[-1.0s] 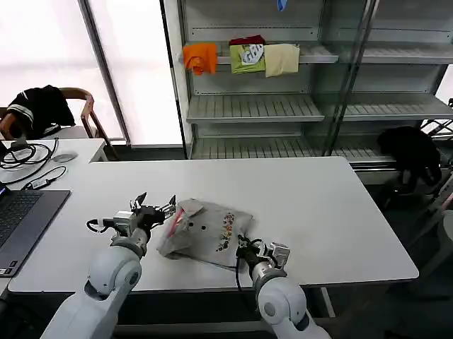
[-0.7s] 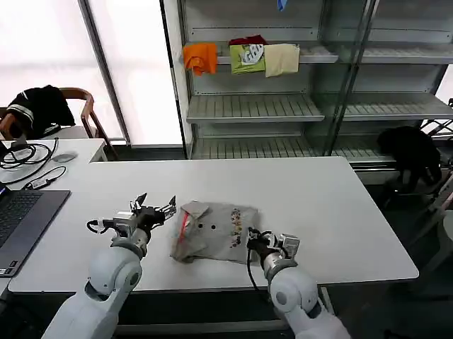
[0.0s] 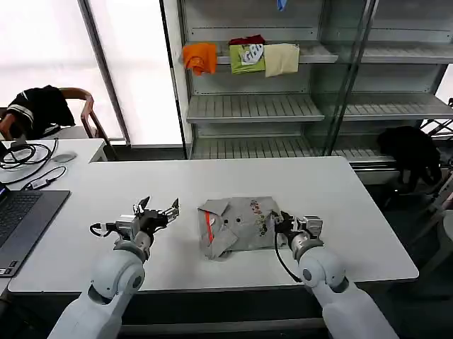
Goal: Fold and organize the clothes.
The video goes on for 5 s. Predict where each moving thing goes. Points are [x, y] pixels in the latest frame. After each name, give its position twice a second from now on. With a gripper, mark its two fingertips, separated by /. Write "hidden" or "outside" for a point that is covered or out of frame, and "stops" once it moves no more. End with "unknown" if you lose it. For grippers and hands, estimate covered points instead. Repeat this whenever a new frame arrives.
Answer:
robot's left gripper: [151, 196]/[176, 197] [147, 193]/[172, 193] [145, 195]/[170, 194] [145, 200]/[170, 198] [146, 205]/[171, 204] [149, 207]/[173, 206] [151, 209]/[175, 208] [151, 207]/[176, 206] [156, 205]/[181, 203] stops
robot's right gripper: [266, 210]/[288, 210] [269, 201]/[292, 197] [259, 198]/[283, 191] [251, 204]/[274, 197] [233, 218]/[255, 209] [226, 226]/[247, 216] [234, 210]/[256, 201] [268, 194]/[292, 189] [301, 188]/[327, 185] [313, 185]/[341, 183] [315, 186]/[343, 185]

